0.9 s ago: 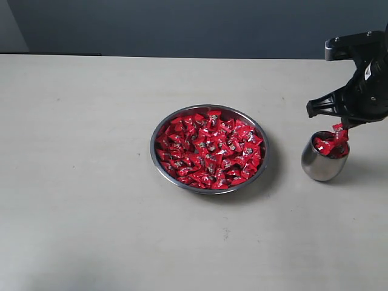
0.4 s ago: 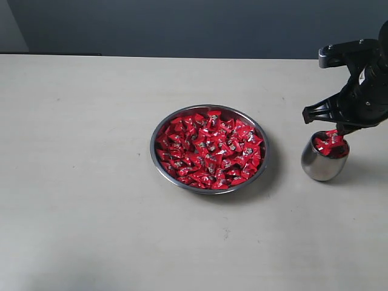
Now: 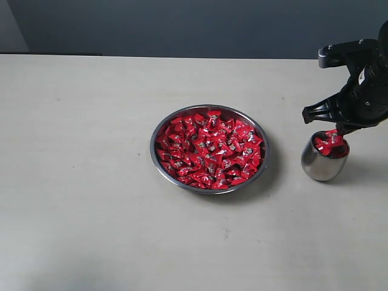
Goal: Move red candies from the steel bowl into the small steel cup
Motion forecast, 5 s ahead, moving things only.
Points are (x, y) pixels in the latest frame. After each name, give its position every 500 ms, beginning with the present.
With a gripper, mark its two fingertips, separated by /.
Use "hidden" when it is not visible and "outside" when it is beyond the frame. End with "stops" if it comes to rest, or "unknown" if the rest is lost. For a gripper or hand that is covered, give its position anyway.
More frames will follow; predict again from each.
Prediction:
red wrapped candy: (334, 138) (330, 139) (326, 140) (322, 141) stops
robot's right gripper: (341, 131)/(341, 131) (338, 135)/(338, 135) (333, 138)/(345, 136) (347, 107)/(352, 106) (380, 40)/(380, 40) (387, 58)/outside outside outside outside outside outside

